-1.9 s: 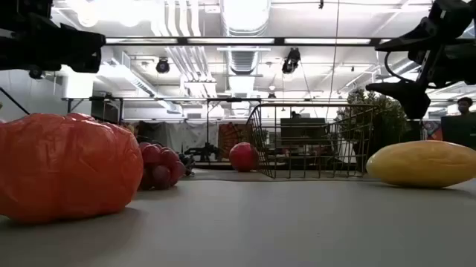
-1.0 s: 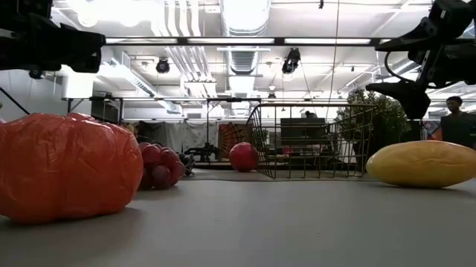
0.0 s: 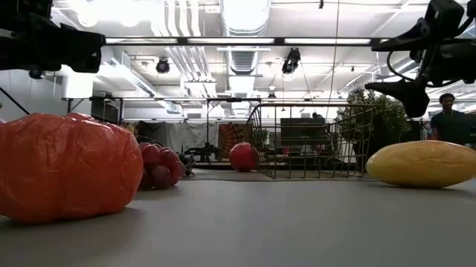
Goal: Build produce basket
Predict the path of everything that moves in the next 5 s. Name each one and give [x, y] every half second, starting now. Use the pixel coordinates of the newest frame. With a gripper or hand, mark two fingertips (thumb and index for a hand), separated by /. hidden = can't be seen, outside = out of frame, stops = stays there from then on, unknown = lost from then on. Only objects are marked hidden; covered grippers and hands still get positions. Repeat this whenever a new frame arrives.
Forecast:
robot's left gripper: [105, 53]/[105, 53] [107, 20]/[106, 20] outside outside outside [213, 68]/[213, 68] [208, 106]/[208, 106] [225, 127]/[225, 127] [226, 127]/[227, 129] [232, 137]/[233, 138] [239, 135]/[239, 137]
robot's right gripper: [368, 69]/[366, 100] [368, 68]/[365, 99] [364, 82]/[375, 100] [364, 54]/[372, 73] [370, 19]/[371, 31] [374, 6]/[372, 12] [371, 13]/[370, 16] [370, 16]/[369, 19] [369, 17]/[368, 19] stops

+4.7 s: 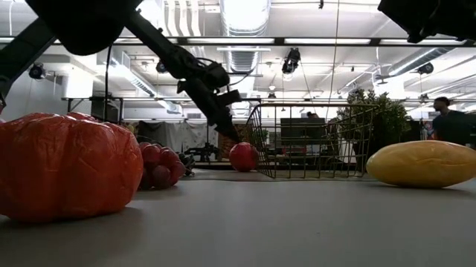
red apple: [243, 157] [243, 157] [244, 157] [243, 157] [242, 157] [239, 157] [241, 156] [244, 156] [245, 156] [242, 156] [239, 117]
black-gloved hand: [112, 11]/[128, 6] [107, 20]/[126, 14] [103, 28]/[124, 21] [90, 28]/[112, 21] [66, 16]/[85, 9] outside outside outside [150, 37]/[169, 32] [142, 50]/[161, 42] outside
robot's left gripper: [236, 137]/[236, 138] [239, 136]/[240, 138] [238, 140]/[240, 142] [236, 142]/[240, 144] [235, 144]/[238, 145] [219, 132]/[221, 132] [228, 122]/[232, 124] [241, 129]/[239, 134] [245, 139]/[243, 145] [243, 146]/[242, 150] [232, 117]/[233, 122]

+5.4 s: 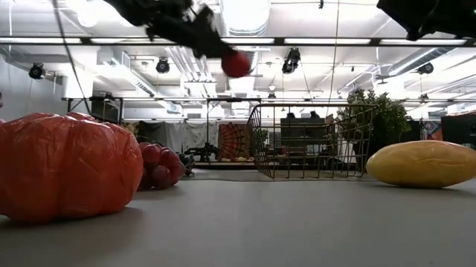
red apple: [236, 64] [223, 0] [235, 0] [249, 9] [250, 1] [251, 0] [250, 0] [249, 4] [257, 12] [276, 44] [293, 93]
robot's left gripper: [230, 52]/[233, 47] outside outside [240, 15]/outside [242, 5]/outside [242, 5]/outside [243, 6]/outside [243, 14]/outside [244, 33]/[237, 7] [238, 50]/[232, 26] [228, 18]/outside
robot's right gripper: [367, 17]/[366, 19] outside/[344, 7] outside outside/[268, 2] outside/[266, 3] outside/[264, 2] outside/[264, 3] outside/[262, 6] [261, 6]/[268, 12] [283, 24]/[289, 31] [291, 84]/[300, 87]

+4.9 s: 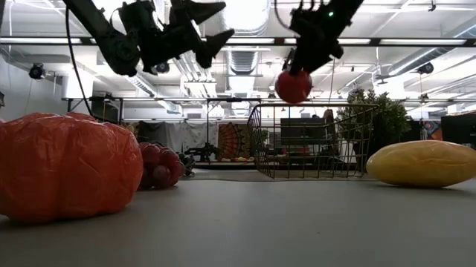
red apple: [293, 86] [294, 123] [300, 147] [302, 151] [303, 155] [303, 155] [302, 155] [300, 156] [306, 157] stops
robot's left gripper: [231, 28]/[223, 4] outside outside outside outside outside outside outside outside outside outside
robot's right gripper: [292, 76]/[300, 79] [289, 113]/[296, 115] [293, 138]/[298, 138] [289, 138]/[295, 137] [299, 116]/[300, 118] [297, 137]/[297, 137] [289, 135]/[289, 135] [302, 137]/[302, 137] [293, 142]/[293, 142] [290, 117]/[290, 117] [271, 74]/[271, 74]

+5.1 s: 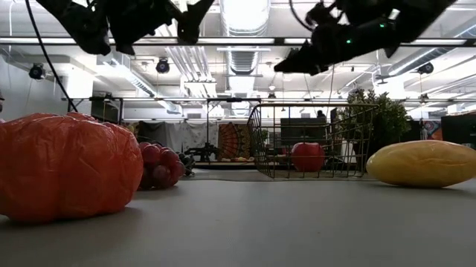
black grape bunch: [171, 163] [171, 163] [171, 163] [171, 163] [171, 163] [173, 164] [198, 125] [224, 86] [249, 47] [294, 67] [290, 111]
robot's left gripper: outside [194, 90]/[202, 69] [175, 123]/[171, 131] [177, 147]/[171, 162] [172, 151]/[170, 158] [172, 154]/[172, 155] [185, 103]/[185, 103] [212, 22]/[212, 22] [248, 23]/[248, 23] [282, 45]/[282, 45] [283, 85]/[283, 85]
robot's right gripper: [274, 67]/[274, 67] [289, 46]/[289, 46] [288, 51]/[288, 51] [286, 62]/[286, 62] [285, 63]/[285, 63] [285, 63]/[285, 64] [286, 64]/[286, 64] [305, 52]/[305, 52] [330, 41]/[330, 41] [337, 41]/[337, 41] [338, 42]/[338, 42]

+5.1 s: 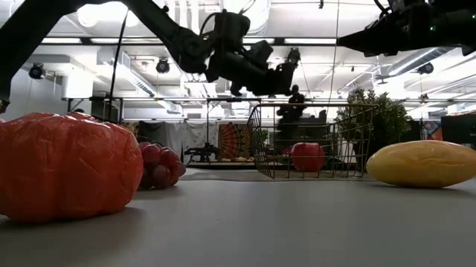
black grape bunch: [289, 119] [283, 135] [281, 145] [277, 152] stops
robot's left gripper: [282, 90]/[282, 90] [273, 101]/[273, 101] [272, 108]/[274, 108] [268, 106]/[275, 106] [264, 43]/[269, 43] [236, 2]/outside outside outside outside outside outside
robot's right gripper: [338, 42]/[338, 42] [338, 43]/[338, 43] [338, 45]/[338, 45] [338, 45]/[338, 45] [340, 21]/[340, 22] outside [369, 36]/[368, 36] [435, 79]/[433, 80] [440, 97]/[420, 105] [439, 134]/[415, 133] [439, 158]/[416, 156]

